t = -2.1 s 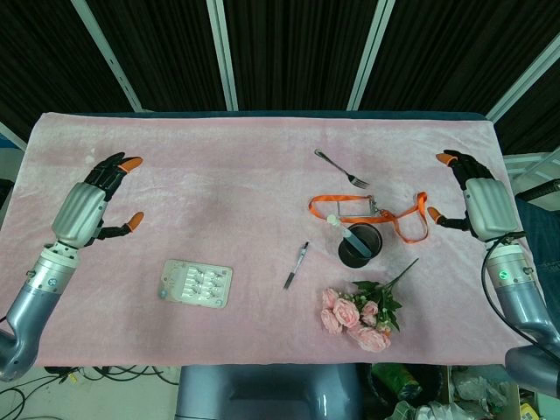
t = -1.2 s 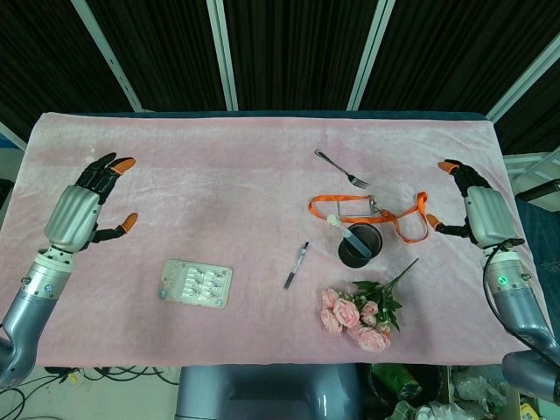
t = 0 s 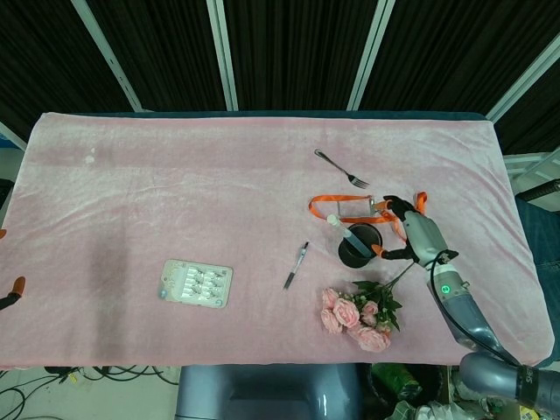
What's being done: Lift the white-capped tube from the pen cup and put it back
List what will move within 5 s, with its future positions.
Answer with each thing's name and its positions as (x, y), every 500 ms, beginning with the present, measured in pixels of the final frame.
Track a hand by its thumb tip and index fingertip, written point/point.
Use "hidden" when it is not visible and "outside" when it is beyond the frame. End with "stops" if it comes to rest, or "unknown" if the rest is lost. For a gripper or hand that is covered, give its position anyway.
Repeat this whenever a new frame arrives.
white-capped clear test tube: (350, 236) (350, 236) (350, 236) (350, 236) (350, 236) (348, 235) (346, 235) (344, 230) (355, 203) (387, 174) (404, 195)
left robot hand: (23, 277)/(5, 231) (26, 275)/(10, 229) (23, 274)/(6, 228) (23, 274)/(5, 227) (21, 274)/(2, 227) (18, 273)/(0, 227) stops
right robot hand: (373, 246)/(373, 207) (356, 245)/(358, 220) (349, 244)/(353, 226) (348, 244)/(353, 228) (349, 244)/(353, 229) (347, 245)/(351, 231) (346, 243)/(349, 233) (344, 239)/(348, 227) (353, 213)/(358, 201) (377, 186)/(384, 172) (394, 208)/(393, 189)

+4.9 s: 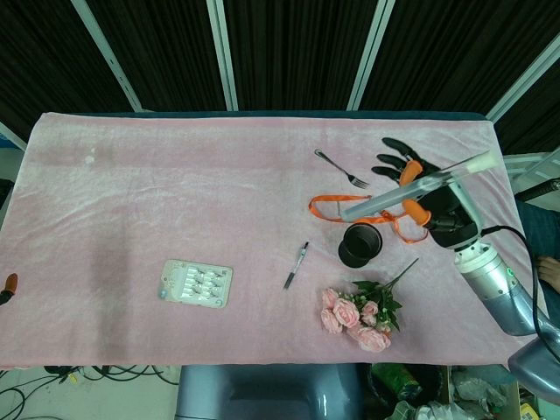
white-capped clear test tube: (417, 187) (352, 227) (356, 212) (375, 164) (390, 162) (352, 208) (346, 203) (394, 176) (371, 201) (312, 251) (304, 253)
right robot hand: (405, 201)/(403, 182) (351, 234)/(352, 216) (361, 218)/(361, 204) (364, 178)/(366, 161) (381, 175)/(377, 161) (354, 214)/(354, 200) (349, 209)/(349, 195) (387, 187)/(383, 171) (364, 213)/(359, 198) (310, 261)/(307, 246) (305, 261)/(304, 247)

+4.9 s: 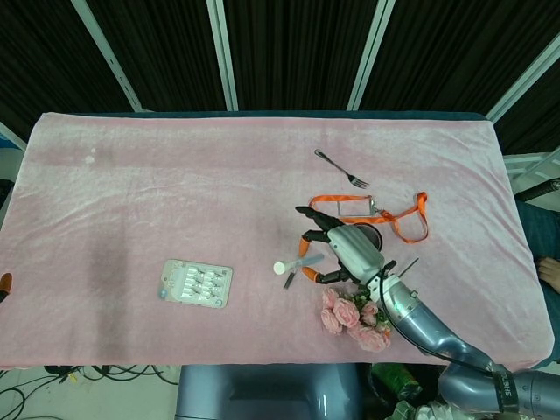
white-capped clear test tube: (297, 263) (321, 226) (329, 225) (309, 248) (334, 222) (348, 222) (350, 230) (346, 236) stops
right robot hand: (303, 269)/(301, 255) (313, 240)/(311, 223) (323, 238)/(318, 222) (313, 254)/(311, 241) (336, 231)/(337, 217) (349, 231)/(352, 218) (352, 240)/(354, 227) (346, 245)/(349, 232) (351, 244)/(352, 232) (356, 244)/(353, 232) (358, 244)/(353, 231)

